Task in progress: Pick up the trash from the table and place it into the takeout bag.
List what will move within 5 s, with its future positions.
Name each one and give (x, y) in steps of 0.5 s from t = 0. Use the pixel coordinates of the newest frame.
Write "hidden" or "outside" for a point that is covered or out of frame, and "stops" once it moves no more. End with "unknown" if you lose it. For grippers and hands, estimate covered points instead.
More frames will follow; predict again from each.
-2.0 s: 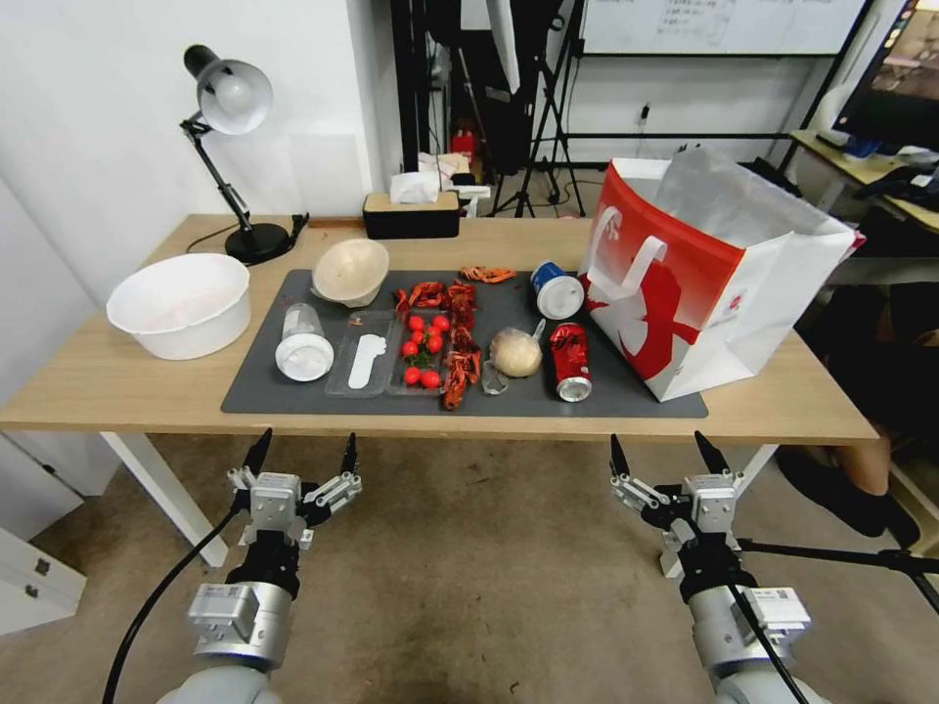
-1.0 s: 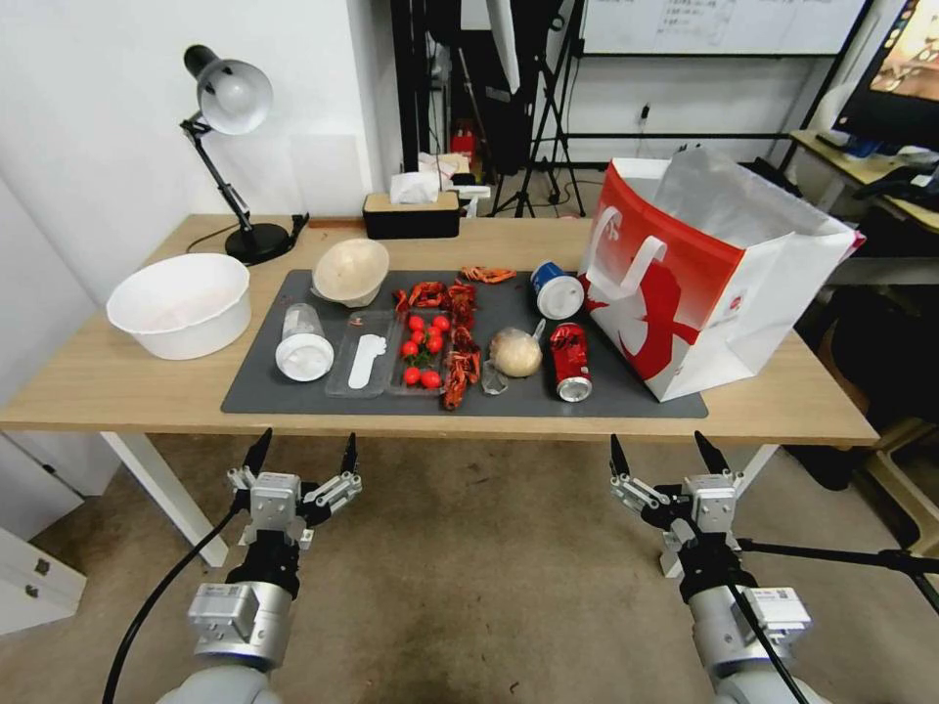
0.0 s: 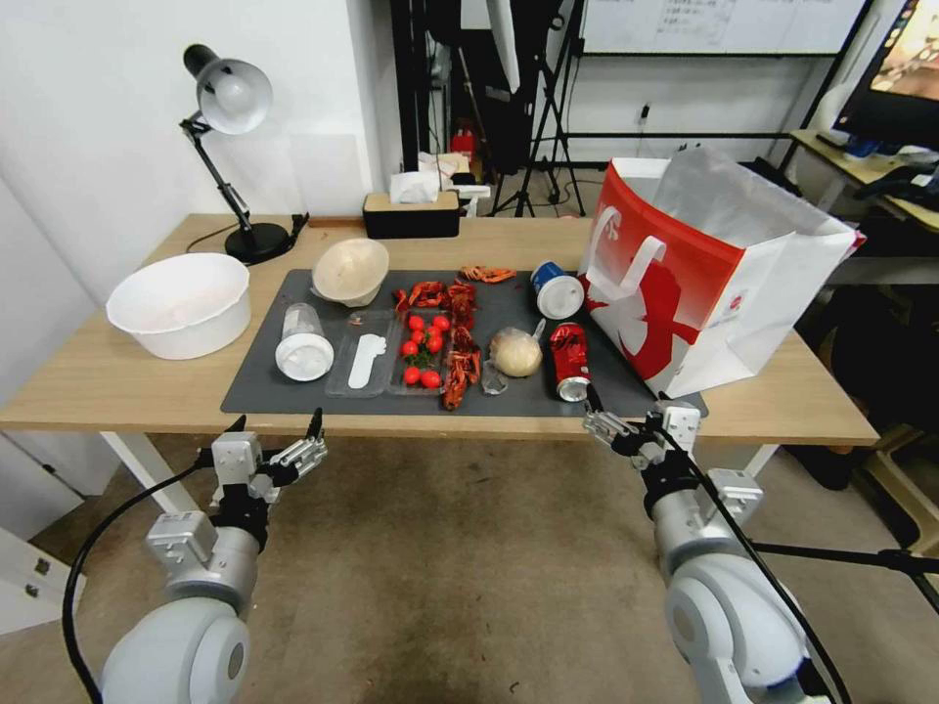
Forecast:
crushed red soda can: (569, 362) (569, 362) (568, 362) (574, 354) (580, 295) (678, 170) (737, 161) hidden hidden hidden hidden
robot's right gripper: (629, 395) (594, 383) (572, 386) (572, 386) (587, 325) (659, 227) (750, 188) (742, 201) (720, 154) (632, 311) (634, 423)

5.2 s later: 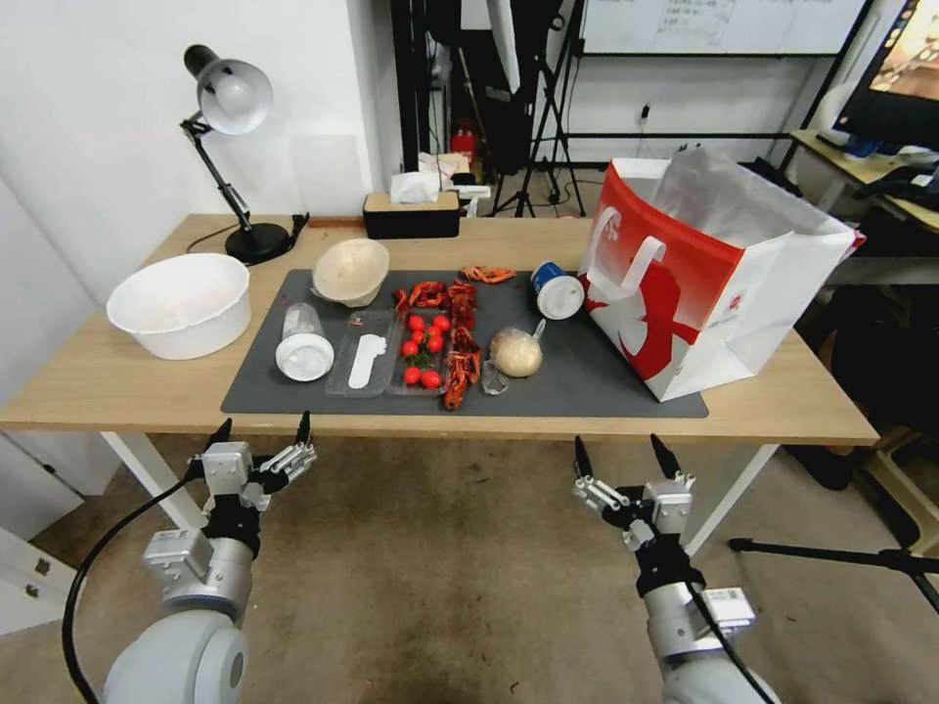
plastic-wrapped bun: (514, 355) (514, 355) (514, 355) (514, 355) (514, 354) (513, 351) (549, 298) (610, 214) (671, 130) hidden hidden
robot's right gripper: (621, 448) (616, 452) (584, 393) (543, 351) (519, 346) (518, 353) (517, 353) (523, 339) (557, 242) (757, 142) (750, 180)

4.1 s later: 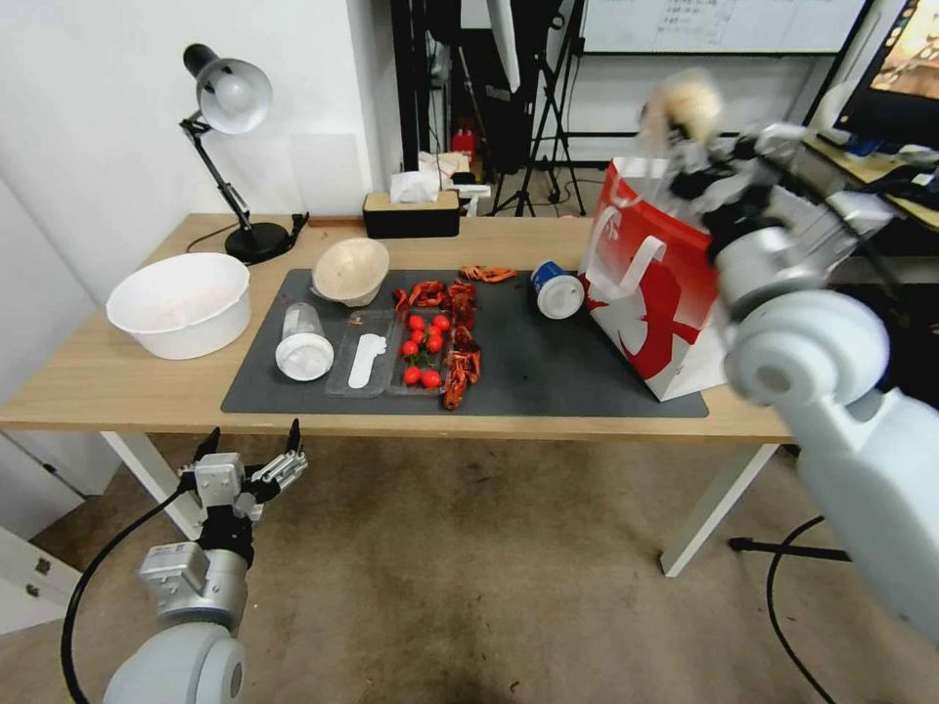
robot's right gripper: (605, 178) (762, 155) (750, 180) (749, 159) (722, 117) (657, 186) (617, 387) (619, 471) (615, 467) (614, 424) (604, 387)

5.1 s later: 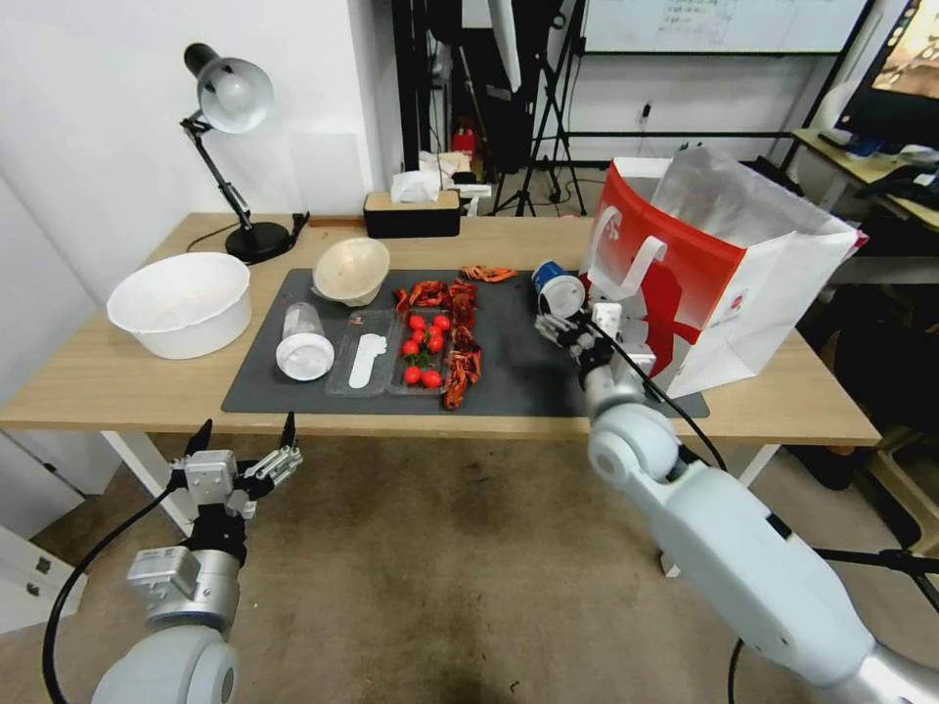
blue paper cup: (558, 289) (558, 288) (558, 288) (558, 287) (556, 287) (550, 287) (546, 287) (526, 223) (502, 142) (647, 144) hidden
robot's right gripper: (598, 363) (568, 293) (565, 290) (563, 289) (560, 288) (554, 289) (552, 291) (528, 264) (521, 158) (699, 126) (719, 174)

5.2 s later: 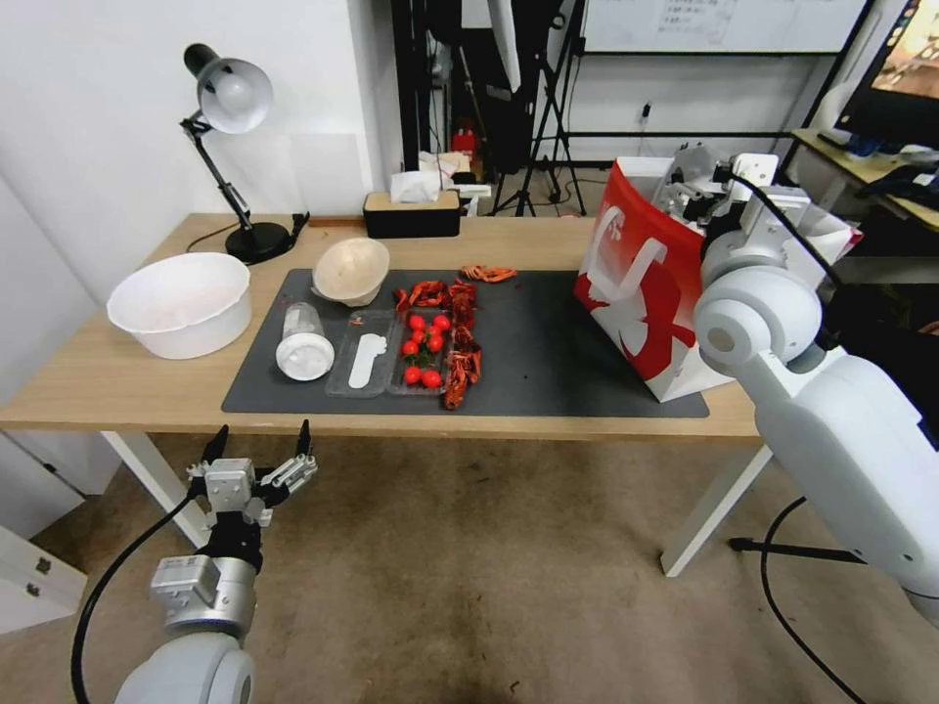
robot's left gripper: (266, 435) (266, 435) (265, 435) (267, 435) (267, 434) (266, 435) (273, 402) (283, 367) (300, 356) stops
robot's right gripper: (720, 177) (699, 107) (622, 181) (605, 317) (629, 423) (627, 446) (624, 443) (624, 436) (620, 432) stops

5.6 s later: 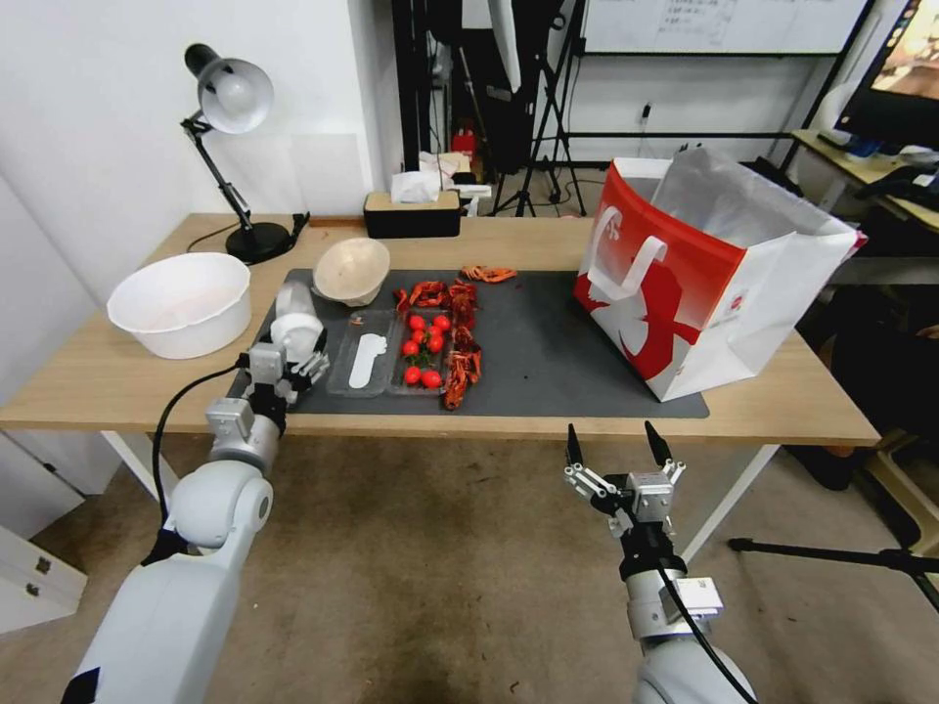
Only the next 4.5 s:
clear plastic cup with white lid: (296, 323) (360, 251) (451, 209) (549, 176) (638, 156) (720, 145) (745, 157) hidden hidden hidden
robot's left gripper: (298, 336) (356, 268) (442, 229) (539, 194) (651, 158) (702, 163) (726, 176) (710, 175) (631, 142) (397, 157)
robot's right gripper: (613, 435) (617, 433) (627, 432) (631, 431) (634, 432) (633, 433) (635, 431) (637, 430) (634, 430) (625, 433)

